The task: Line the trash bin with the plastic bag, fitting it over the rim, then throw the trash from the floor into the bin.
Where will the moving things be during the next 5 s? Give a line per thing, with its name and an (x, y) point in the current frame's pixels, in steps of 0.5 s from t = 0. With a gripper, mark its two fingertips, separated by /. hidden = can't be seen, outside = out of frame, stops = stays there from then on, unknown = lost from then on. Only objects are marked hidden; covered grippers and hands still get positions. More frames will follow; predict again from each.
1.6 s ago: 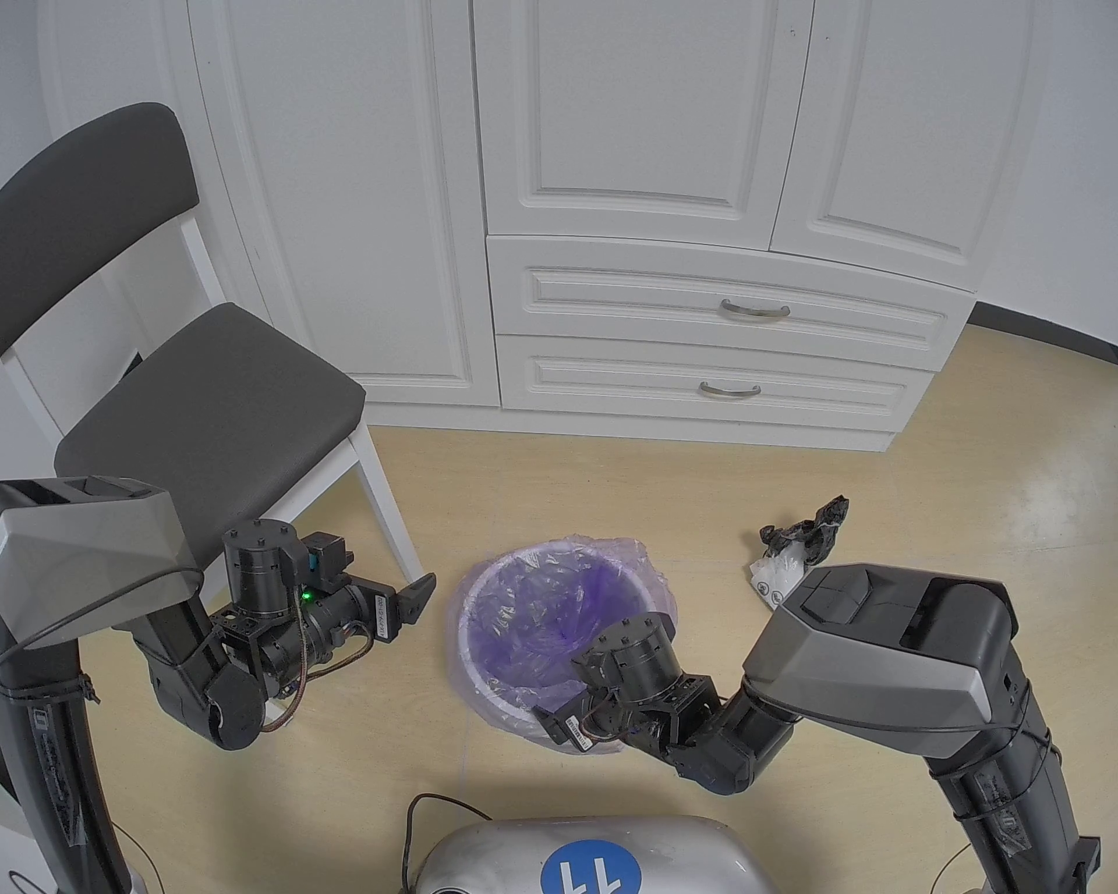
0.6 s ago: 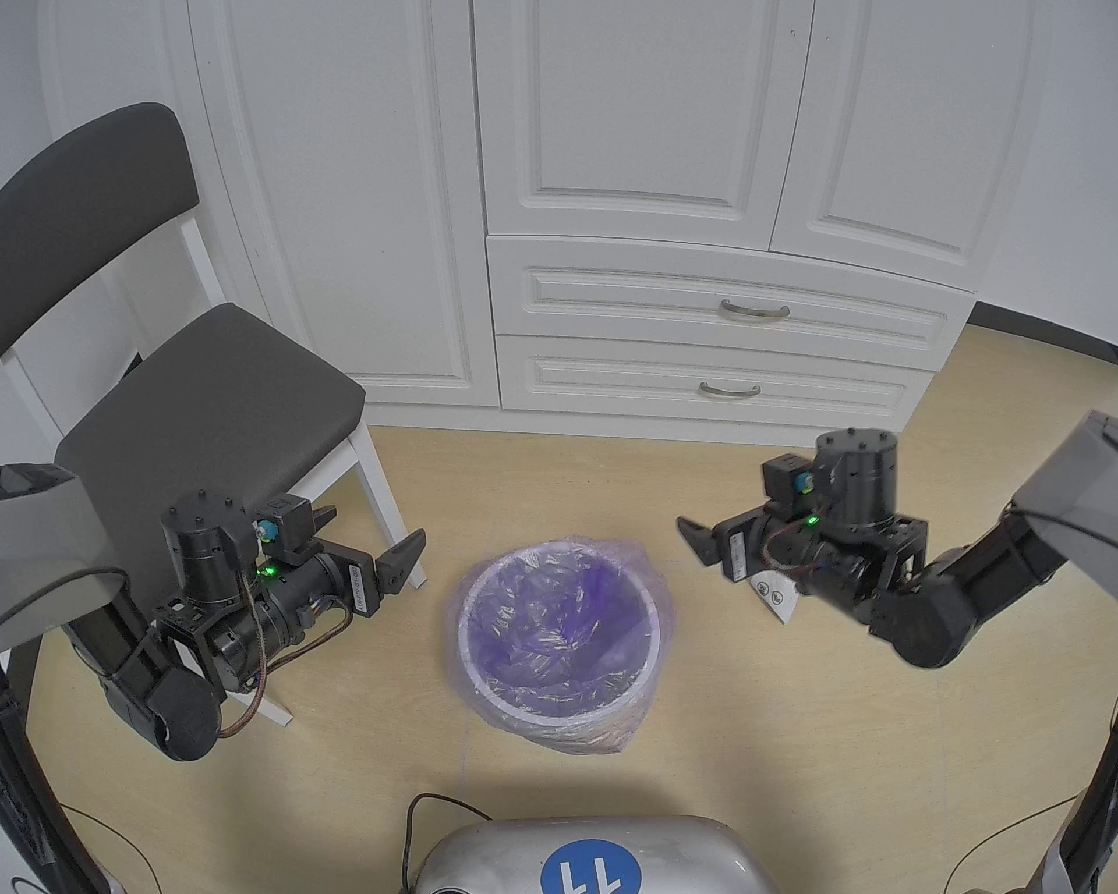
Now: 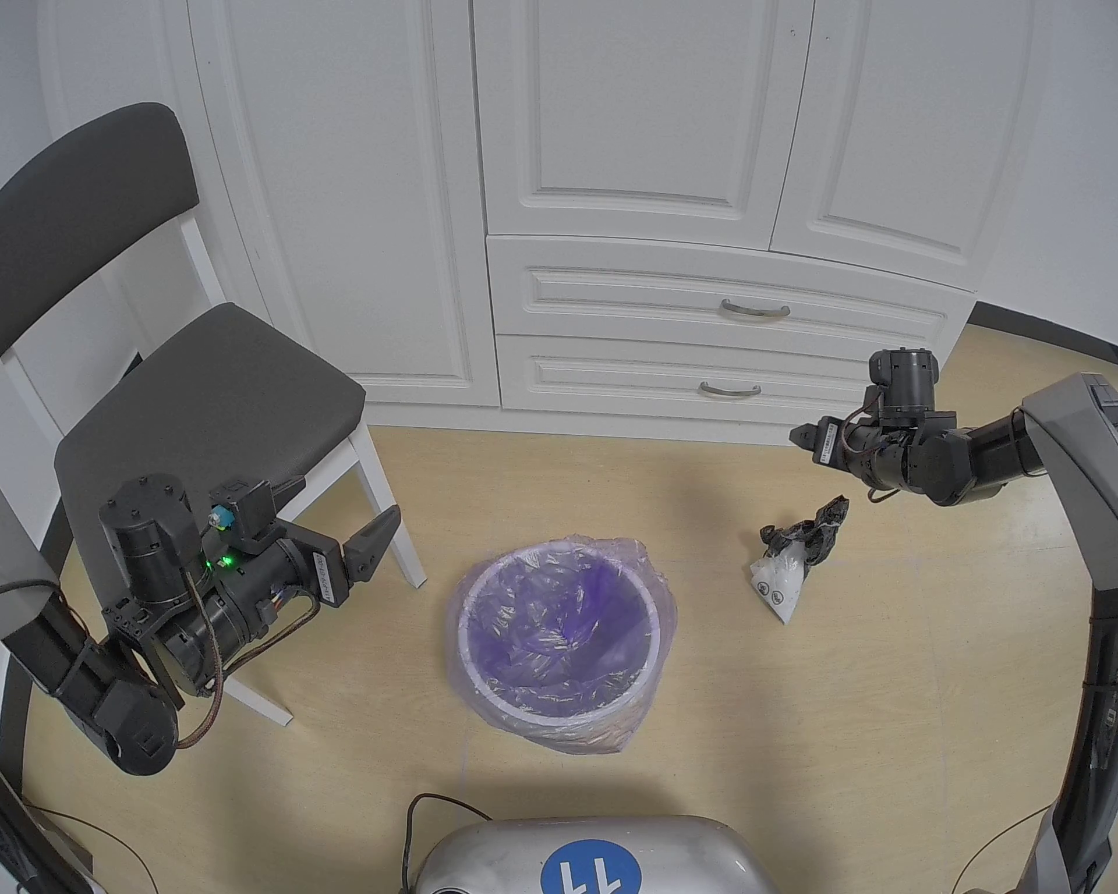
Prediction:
crumpled black and white wrapper: (793, 557) (793, 557) (793, 557) (793, 557) (793, 557) (793, 557) (811, 541) (833, 527) (856, 464) (699, 562) (589, 564)
robot's left gripper: (301, 482)/(392, 509) (292, 471)/(385, 499) (288, 471)/(381, 501) (289, 472)/(382, 502) (291, 464)/(385, 494) (293, 464)/(389, 495) (297, 467)/(394, 504) (287, 455)/(388, 497) (247, 415)/(356, 465) (171, 358)/(288, 408) (142, 338)/(261, 383)
robot's right gripper: (796, 437)/(860, 457) (832, 469)/(880, 500) (825, 520)/(867, 553) (808, 510)/(848, 541) (808, 518)/(847, 548) (809, 522)/(843, 546) (833, 514)/(835, 515) (853, 501)/(856, 502) (878, 452)/(881, 450) (740, 543)/(744, 539) (618, 552)/(623, 549)

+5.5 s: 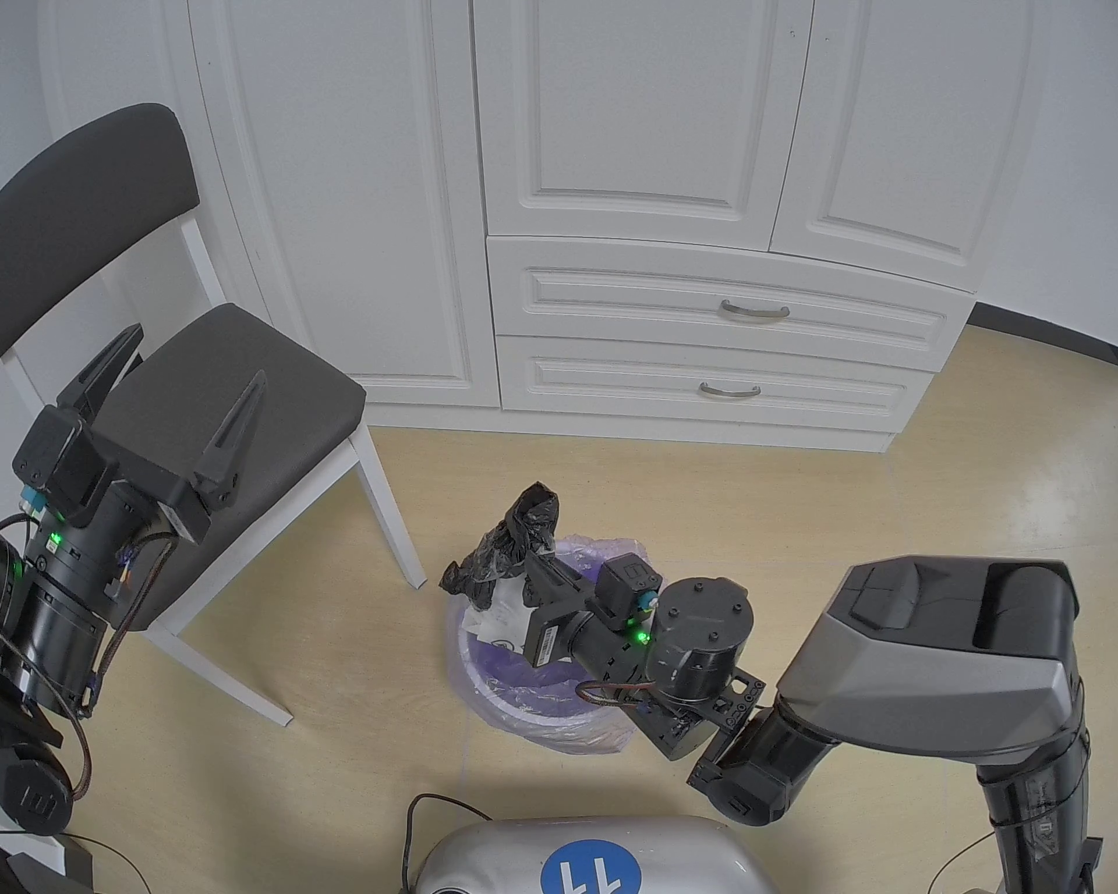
crumpled black and white wrapper: (503, 568) (542, 561) (542, 615) (545, 622) (554, 623) (554, 630) (547, 638) (540, 645) stops
robot's left gripper: (137, 333)/(255, 377) (136, 335)/(254, 380) (134, 336)/(252, 382) (135, 338)/(253, 384) (137, 340)/(255, 388) (138, 341)/(256, 388) (136, 339)/(254, 386) (135, 338)/(253, 385) (147, 350)/(267, 406) (170, 377)/(290, 441) (136, 405)/(255, 458)
robot's right gripper: (533, 556)/(537, 554) (563, 555)/(568, 554) (563, 607)/(567, 606) (569, 606)/(573, 604) (574, 615)/(578, 614) (575, 624)/(579, 622) (561, 634)/(594, 621) (542, 629)/(616, 603) (587, 654)/(661, 603) (692, 566)/(774, 511) (866, 425)/(957, 397)

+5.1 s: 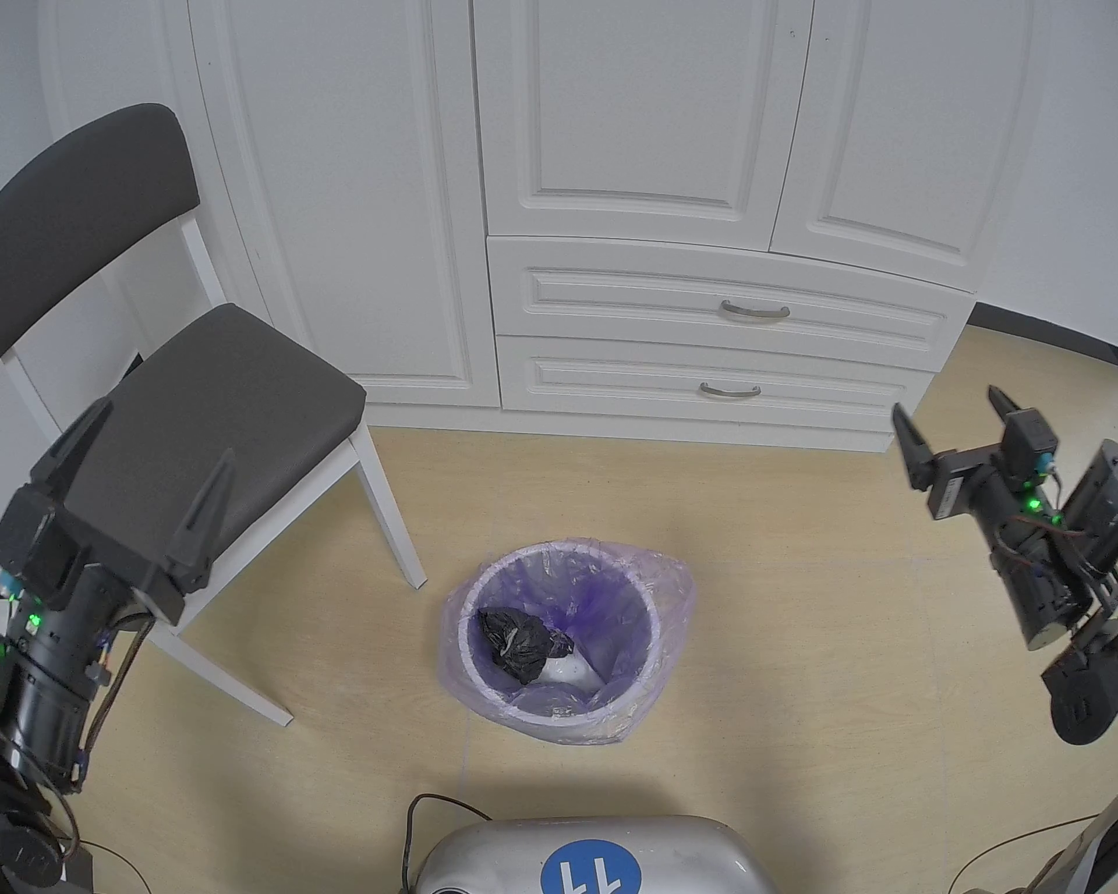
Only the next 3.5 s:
robot's left gripper: (103, 406)/(220, 455) outside/(85, 423) outside outside outside outside/(50, 740) (3, 744)/(74, 755) (21, 749)/(92, 765)
robot's right gripper: (907, 407)/(996, 392) (1117, 379)/outside outside outside outside outside (1097, 709)/outside (1066, 735)/outside

